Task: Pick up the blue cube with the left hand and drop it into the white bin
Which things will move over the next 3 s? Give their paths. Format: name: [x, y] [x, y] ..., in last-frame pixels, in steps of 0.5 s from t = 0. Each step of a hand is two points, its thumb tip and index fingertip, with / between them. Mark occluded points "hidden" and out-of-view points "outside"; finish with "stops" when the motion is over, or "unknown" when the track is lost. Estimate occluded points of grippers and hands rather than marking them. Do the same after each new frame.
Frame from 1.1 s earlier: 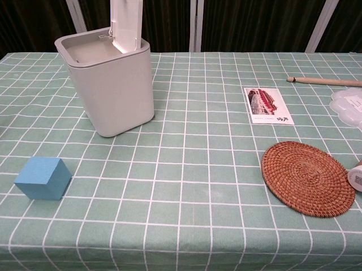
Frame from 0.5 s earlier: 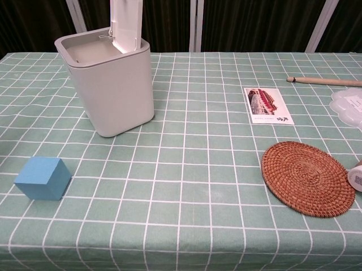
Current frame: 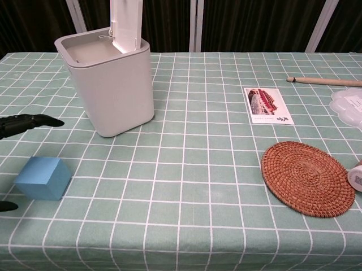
blue cube: [44, 178] [44, 178] [42, 174] [25, 135] [14, 29] [83, 10] hidden
left robot hand: [18, 207]/[64, 124] [37, 201]/[74, 141] [45, 191]/[65, 158] [37, 178]/[54, 146] outside [88, 14]/[96, 0] [85, 18]/[99, 0]

